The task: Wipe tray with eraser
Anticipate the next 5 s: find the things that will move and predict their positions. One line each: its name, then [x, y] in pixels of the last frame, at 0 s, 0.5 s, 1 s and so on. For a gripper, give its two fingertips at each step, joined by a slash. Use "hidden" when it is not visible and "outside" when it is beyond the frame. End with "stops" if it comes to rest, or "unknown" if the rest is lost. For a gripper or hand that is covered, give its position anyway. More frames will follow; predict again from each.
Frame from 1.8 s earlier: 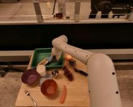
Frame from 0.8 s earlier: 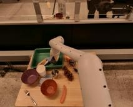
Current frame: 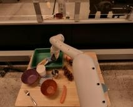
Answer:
black eraser: [53, 57] [50, 55] [46, 57] [45, 59] [48, 60] [53, 59] [53, 57] [50, 56] [46, 57] [47, 60] [52, 61]
robot's right gripper: [53, 55]/[53, 55] [50, 53]/[49, 53] [46, 54]/[46, 54] [44, 57]/[43, 57] [49, 58]/[48, 58] [54, 58]/[53, 57] [54, 55]/[53, 54] [48, 53]/[48, 53] [46, 55]/[45, 55] [46, 59]/[46, 58] [53, 59]/[52, 58]

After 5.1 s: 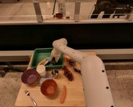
black eraser: [53, 61] [56, 58] [49, 55] [46, 56] [50, 58] [54, 60] [54, 58] [50, 56] [47, 58] [49, 59] [54, 60]
robot's right gripper: [54, 59]/[53, 58] [55, 56]/[55, 55] [49, 53]/[49, 53] [46, 55]/[45, 54] [45, 59]/[45, 58] [53, 59]/[53, 59] [54, 56]/[53, 56] [49, 54]/[49, 54] [46, 56]/[45, 56] [48, 58]/[48, 58] [54, 58]/[53, 58]

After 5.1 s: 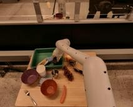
black eraser: [54, 60] [54, 57] [48, 56] [47, 59] [47, 61] stops
robot's right gripper: [55, 58]/[54, 58] [53, 55]/[53, 55] [47, 54]/[47, 54] [45, 58]/[45, 57] [48, 59]/[47, 58] stops

